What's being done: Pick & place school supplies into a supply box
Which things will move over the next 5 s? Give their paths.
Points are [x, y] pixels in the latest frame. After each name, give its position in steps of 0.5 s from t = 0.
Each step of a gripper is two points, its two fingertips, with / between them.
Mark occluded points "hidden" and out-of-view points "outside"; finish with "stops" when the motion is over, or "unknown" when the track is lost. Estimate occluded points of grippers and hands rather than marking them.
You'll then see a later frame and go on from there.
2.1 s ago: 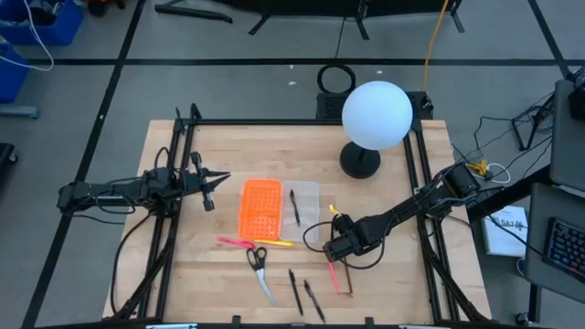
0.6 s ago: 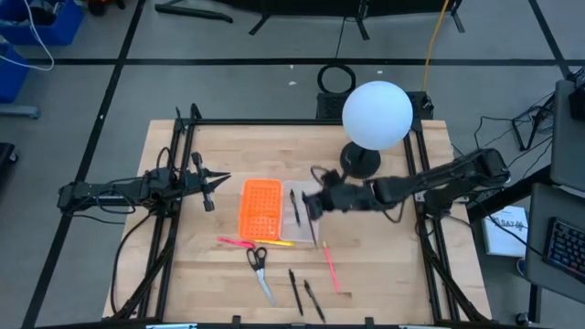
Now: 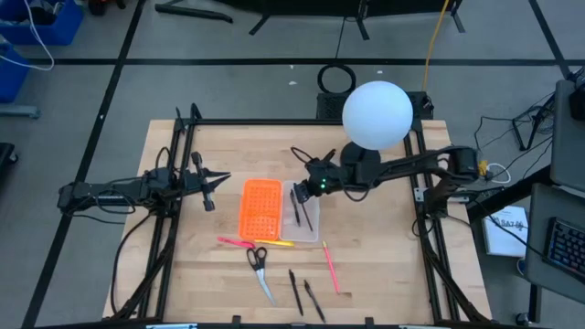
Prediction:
robot's right gripper: [295, 188]/[295, 188] [298, 191]/[298, 191] [299, 190]/[301, 189] [302, 192]/[305, 190] [308, 192]/[312, 190] [293, 186]/[298, 184] [318, 204]/[321, 200] [325, 232]/[326, 231] [335, 253]/[335, 253] [328, 241]/[329, 241] [323, 245]/[332, 240]

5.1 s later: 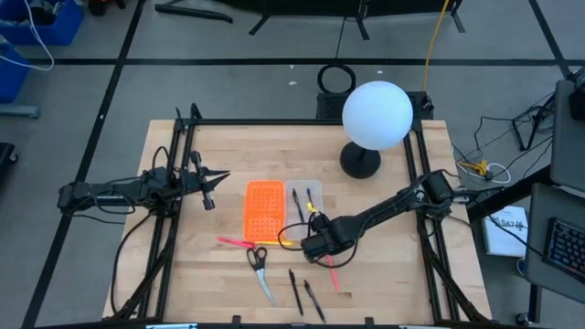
pink pencil: [331, 267] [334, 266] [344, 261] [342, 260] [327, 235] [312, 209] stops
robot's right gripper: [322, 245]/[331, 239] [328, 243]/[334, 239] [333, 243]/[334, 243] [335, 246]/[336, 246] [314, 211]/[315, 211] [297, 185]/[298, 185] [293, 185]/[294, 185] [298, 185]/[299, 185] [300, 183]/[302, 182] [298, 185]/[302, 183] [294, 182]/[296, 179]

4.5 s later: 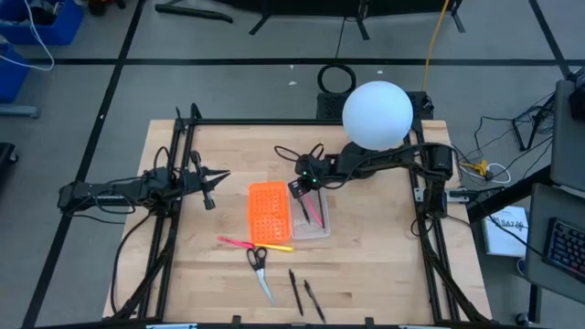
robot's left gripper: [230, 171]/[230, 173] [230, 171]/[230, 173] [231, 173]/[231, 175] [224, 157]/[225, 159] [226, 162]/[227, 164] [229, 169]/[230, 171] [230, 187]/[230, 189] [224, 222]/[225, 225] [232, 236]/[231, 248] [236, 239]/[234, 250] [236, 240]/[235, 249]
robot's right gripper: [298, 185]/[302, 183] [294, 182]/[296, 179] [314, 184]/[314, 184] [330, 181]/[330, 181] [341, 182]/[341, 182] [356, 187]/[356, 187] stops

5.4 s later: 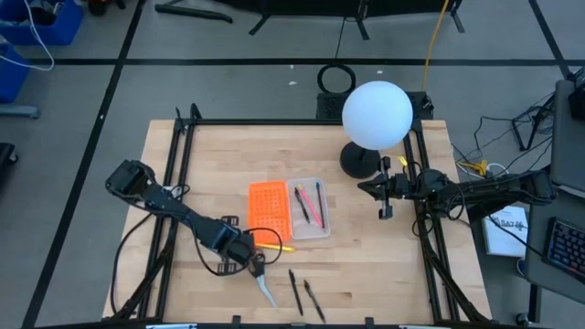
thick pink pen: [236, 244] [233, 257] stops
robot's left gripper: [235, 248]/[235, 250] [233, 256]/[234, 257] [239, 263]/[239, 264] [246, 265]/[245, 267] [247, 238]/[240, 242] [254, 254]/[244, 256] [247, 260]/[231, 258] [239, 259]/[224, 255] [239, 260]/[224, 254] [236, 264]/[228, 263] [230, 267]/[228, 267]

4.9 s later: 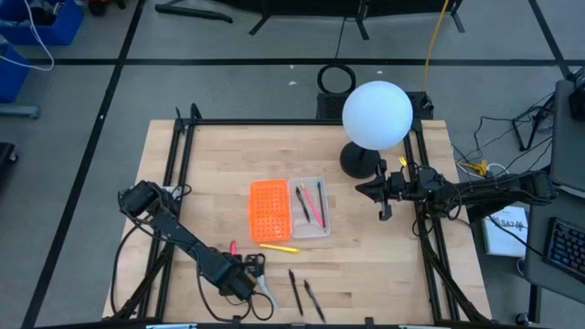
thick pink pen: [234, 260] [238, 261] [244, 260] [246, 260] [247, 261] [246, 261] [244, 262] [242, 263] [243, 263] [260, 248] [288, 222]
robot's left gripper: [231, 266]/[229, 267] [233, 267]/[232, 267] [237, 266]/[236, 266] [243, 256]/[242, 256] [247, 252]/[238, 254] [247, 249]/[241, 251] [246, 250]/[240, 252] [241, 253]/[239, 253] [241, 255]/[238, 255] [257, 234]/[254, 235] [301, 199]/[298, 200]

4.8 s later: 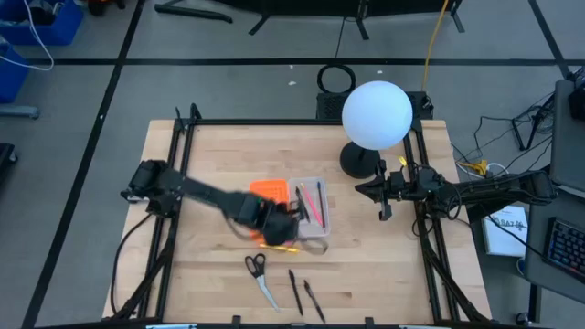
thick pink pen: [284, 228] [295, 213] stops
robot's left gripper: [287, 211]/[284, 211] [303, 193]/[301, 194] [299, 197]/[297, 198] [300, 197]/[297, 198] [292, 201]/[288, 205] [264, 221]/[264, 222] [249, 196]/[249, 197] [242, 192]/[242, 192] [233, 191]/[233, 192] [233, 189]/[234, 191] [231, 183]/[231, 185]
robot's right gripper: [355, 189]/[355, 189] [355, 189]/[355, 189] [356, 188]/[356, 187] [356, 187]/[356, 187] [356, 187]/[356, 187] [355, 188]/[355, 188] [355, 188]/[355, 188] [355, 188]/[355, 188] [355, 189]/[355, 189] [354, 191]/[354, 191] [349, 211]/[349, 211]

